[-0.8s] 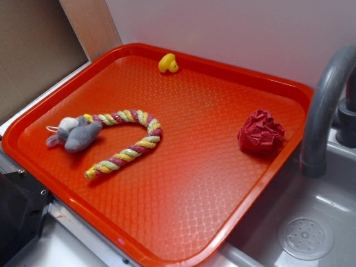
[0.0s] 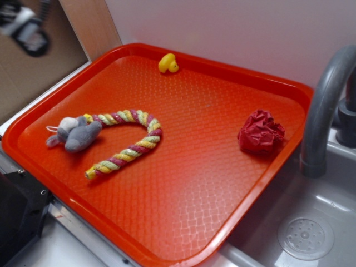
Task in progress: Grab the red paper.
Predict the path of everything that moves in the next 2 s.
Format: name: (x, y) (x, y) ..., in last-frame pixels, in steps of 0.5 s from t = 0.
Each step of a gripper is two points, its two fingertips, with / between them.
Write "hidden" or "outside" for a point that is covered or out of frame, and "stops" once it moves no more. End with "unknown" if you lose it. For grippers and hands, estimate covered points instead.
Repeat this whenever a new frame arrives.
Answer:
crumpled red paper: (261, 132) (261, 132) (261, 132) (264, 132) (270, 128)
robot's right gripper: (20, 21)/(39, 40) (141, 33)/(140, 57) (222, 73)/(212, 103) (264, 117)/(248, 149) (284, 129)/(265, 161)

